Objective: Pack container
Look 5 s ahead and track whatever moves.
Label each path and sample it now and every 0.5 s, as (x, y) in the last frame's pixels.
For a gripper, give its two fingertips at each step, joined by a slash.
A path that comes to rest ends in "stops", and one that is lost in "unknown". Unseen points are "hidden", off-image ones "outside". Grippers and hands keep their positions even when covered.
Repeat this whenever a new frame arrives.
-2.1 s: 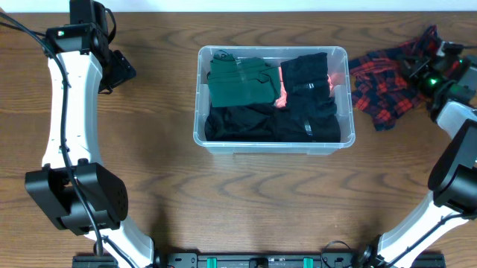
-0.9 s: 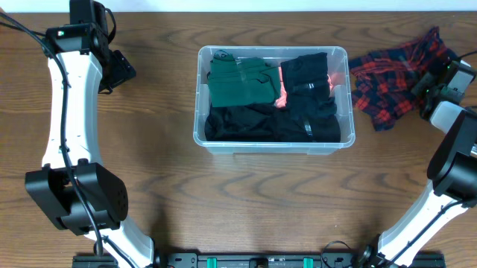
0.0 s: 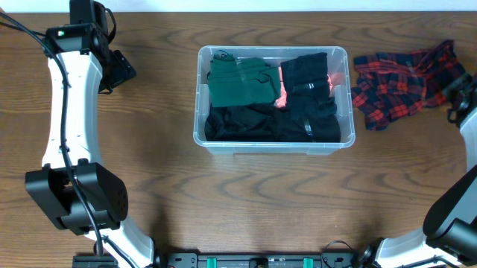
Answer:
red plaid shirt: (407, 83) (408, 83) (408, 83) (408, 83) (408, 82) (405, 81) (423, 87) (415, 53) (340, 33) (277, 38) (264, 52)
robot's right gripper: (467, 90)/outside (461, 92)/(471, 120) (440, 94)/(447, 120) (438, 83)/(443, 108) (425, 82)/(430, 102) (423, 94)/(423, 95) (448, 80)/(448, 80) (441, 39)/(441, 39) (349, 9)/(349, 9) (266, 21)/(266, 21) (263, 38)/(263, 38)

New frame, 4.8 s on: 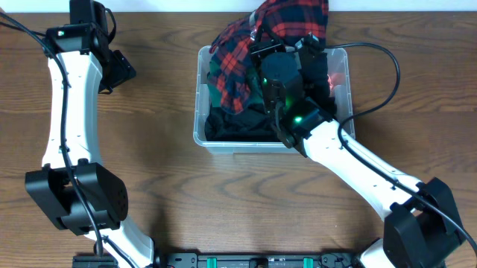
red plaid shirt: (265, 46) (262, 60) (259, 73) (265, 79) (267, 84) (268, 87) (268, 87) (268, 87) (265, 86) stops
robot's right gripper: (264, 30)/(264, 30) (262, 58)/(262, 58) (269, 82)/(269, 82) (276, 89)/(276, 90) (270, 94)/(287, 106) (257, 96)/(294, 108) (253, 86)/(261, 85) (247, 51)/(247, 51) (240, 64)/(240, 64) (280, 47)/(280, 47) (293, 71)/(293, 71)

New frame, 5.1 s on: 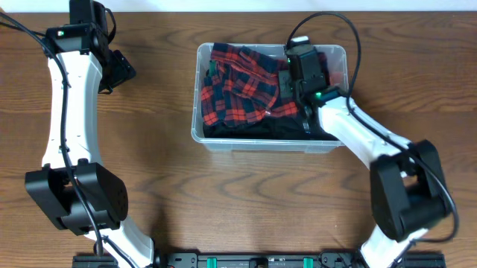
red plaid shirt: (263, 84) (263, 84) (264, 86) (263, 86) (263, 86) (262, 86) (252, 81) (257, 84) stops
clear plastic bin: (271, 97) (271, 97) (271, 97) (271, 97) (271, 97) (271, 97) (259, 91) (263, 94) stops
robot's right gripper: (292, 66)/(292, 66) (262, 30)/(262, 30) (235, 72)/(235, 72) (239, 41)/(239, 41) (250, 42)/(250, 42) (239, 85)/(239, 85) (228, 82)/(228, 82) (244, 83)/(244, 83) (303, 60)/(303, 60) (376, 99)/(384, 98) (374, 174)/(430, 160)

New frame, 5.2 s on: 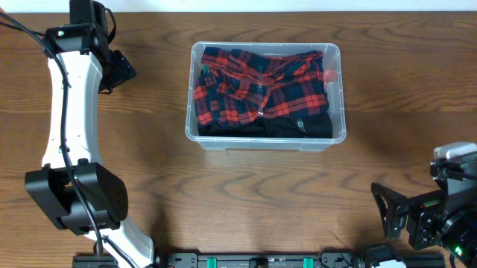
robot's left gripper: (84, 99)/(119, 79) (84, 99)/(119, 79) (84, 99)/(119, 79) (84, 99)/(119, 79) (84, 99)/(119, 79) (84, 99)/(119, 79) (84, 99)/(119, 79) (84, 99)/(119, 79) (84, 99)/(119, 79) (84, 99)/(119, 79) (71, 94)/(108, 70)
robot's right gripper: (374, 186)/(428, 172) (372, 193)/(426, 178) (358, 198)/(406, 183) (331, 167)/(373, 153) (327, 155)/(369, 140) (329, 150)/(370, 139) (342, 150)/(382, 147) stops

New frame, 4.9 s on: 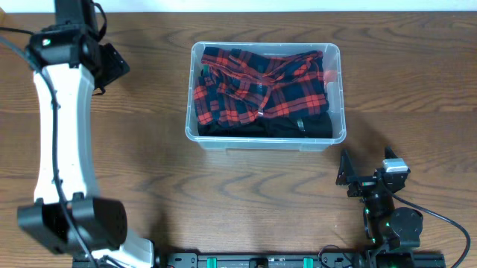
robot's left gripper: (74, 95)/(110, 72) (73, 112)/(110, 88) (101, 182)/(132, 157) (111, 176)/(137, 152) (118, 175)/(147, 157) (120, 161)/(157, 153) (118, 153)/(159, 150) stops

